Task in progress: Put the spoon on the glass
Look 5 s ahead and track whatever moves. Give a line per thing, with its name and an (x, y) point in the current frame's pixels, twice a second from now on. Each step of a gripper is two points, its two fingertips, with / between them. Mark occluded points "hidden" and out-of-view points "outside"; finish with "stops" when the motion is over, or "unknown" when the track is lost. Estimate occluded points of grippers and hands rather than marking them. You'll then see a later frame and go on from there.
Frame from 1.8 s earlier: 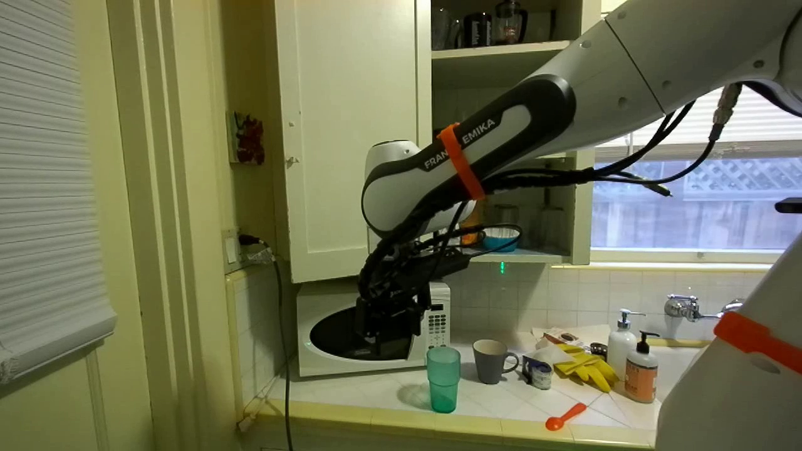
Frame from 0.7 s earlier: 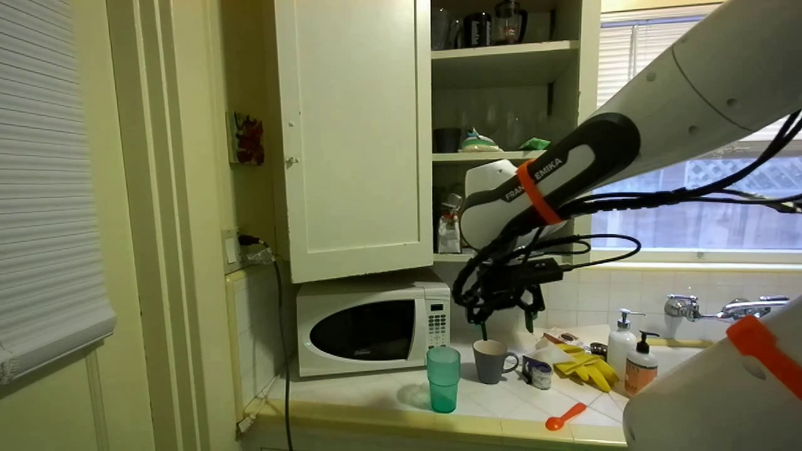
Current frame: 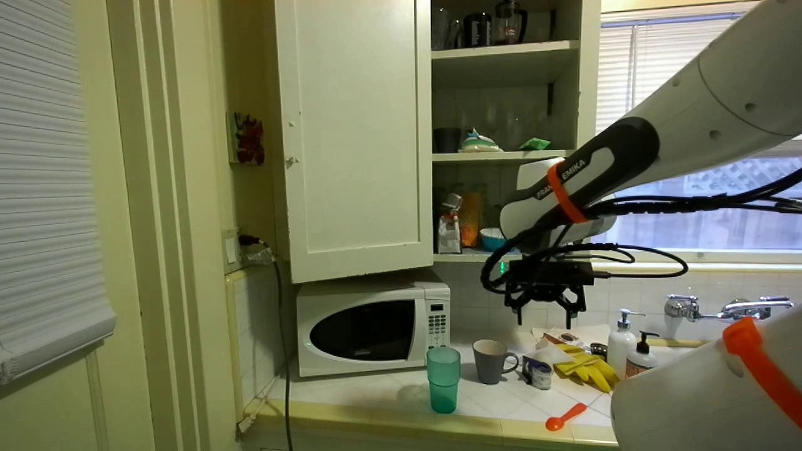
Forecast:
gripper: (567, 327)/(523, 324) (571, 337)/(526, 335) (592, 353)/(548, 348) (595, 357)/(554, 345) (596, 365)/(556, 352) (593, 386)/(553, 370) (591, 405)/(551, 389) (591, 416)/(551, 401) (590, 422)/(550, 408) (584, 423)/(556, 413) (575, 418)/(568, 415)

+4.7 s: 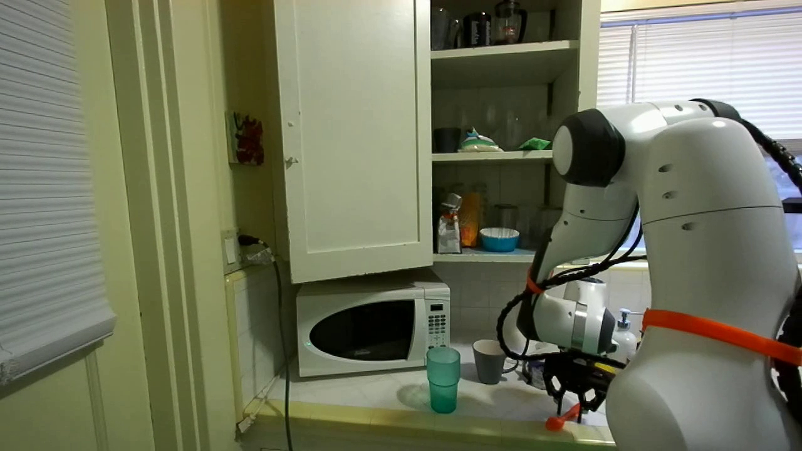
orange plastic spoon: (565, 417) (568, 418) (560, 405) (552, 381) (539, 358) (521, 339) (505, 337) (497, 341) (493, 343) stops
gripper: (580, 420)/(559, 412) (574, 417)/(567, 414) (564, 404)/(558, 401) (556, 381)/(550, 379) (543, 357)/(537, 354) (524, 340)/(519, 338) (508, 337)/(502, 334) (500, 340)/(494, 338) (496, 342)/(491, 339) stops

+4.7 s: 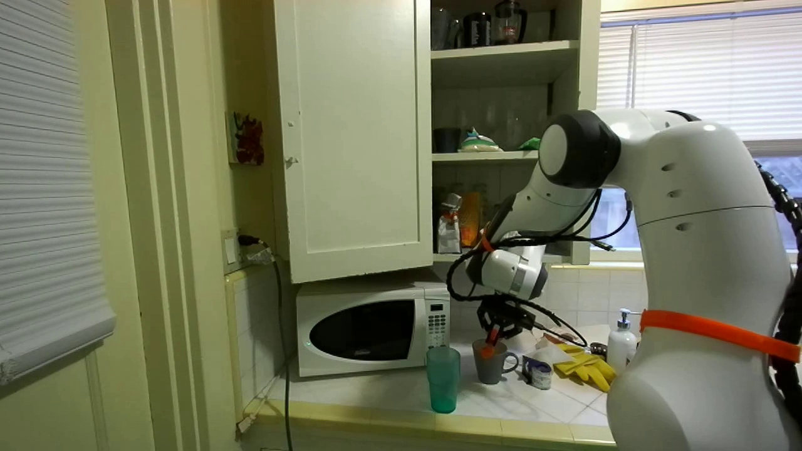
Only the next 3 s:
gripper: (494, 345)/(488, 342) (494, 346)/(487, 343) (502, 348)/(480, 338) (504, 347)/(476, 335) (501, 344)/(473, 332) (505, 342)/(475, 332) (512, 340)/(481, 333)

